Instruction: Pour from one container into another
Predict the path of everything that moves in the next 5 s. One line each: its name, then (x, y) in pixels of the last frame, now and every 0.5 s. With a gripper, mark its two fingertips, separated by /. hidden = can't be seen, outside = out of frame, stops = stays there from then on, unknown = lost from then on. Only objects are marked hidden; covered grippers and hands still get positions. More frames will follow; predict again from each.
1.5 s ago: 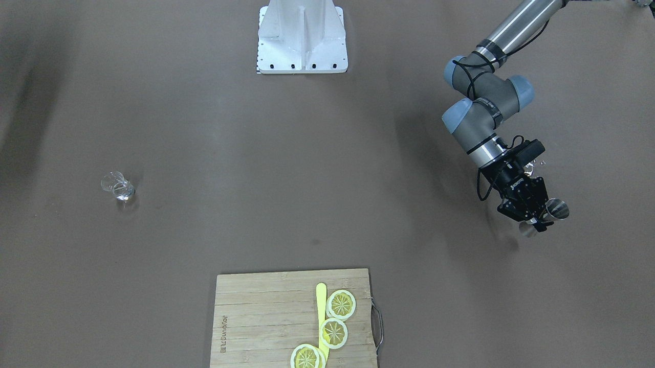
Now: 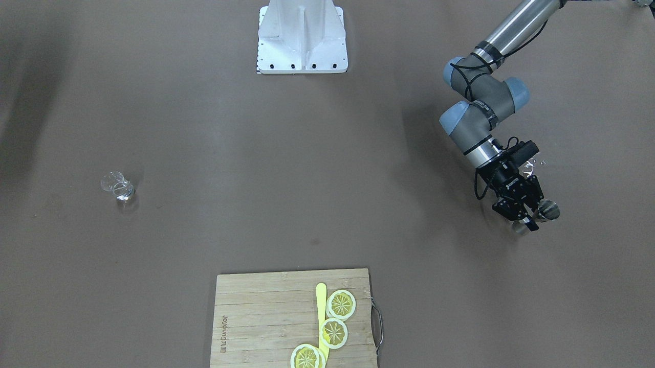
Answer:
robot's left gripper: (546, 222)/(538, 230) (550, 214)/(531, 231) (558, 203)/(534, 223) (569, 195)/(542, 216) (586, 187)/(556, 210) (586, 174)/(548, 196) (565, 170)/(521, 188) (525, 170)/(481, 174) (512, 171)/(471, 160) (574, 176)/(530, 156) outside/(634, 149)

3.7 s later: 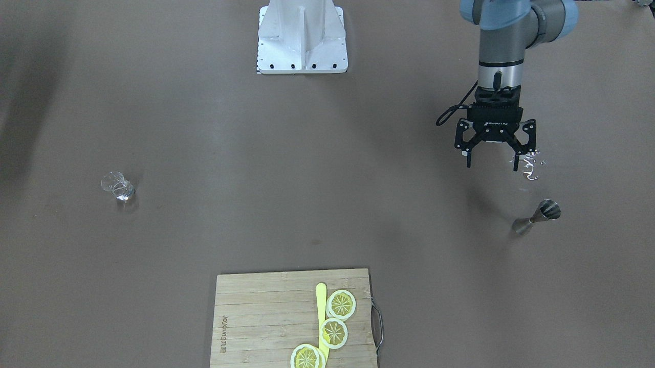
robot's left gripper: (514, 170)/(471, 167) (527, 172)/(486, 156) (629, 176)/(580, 156) outside outside outside outside stops

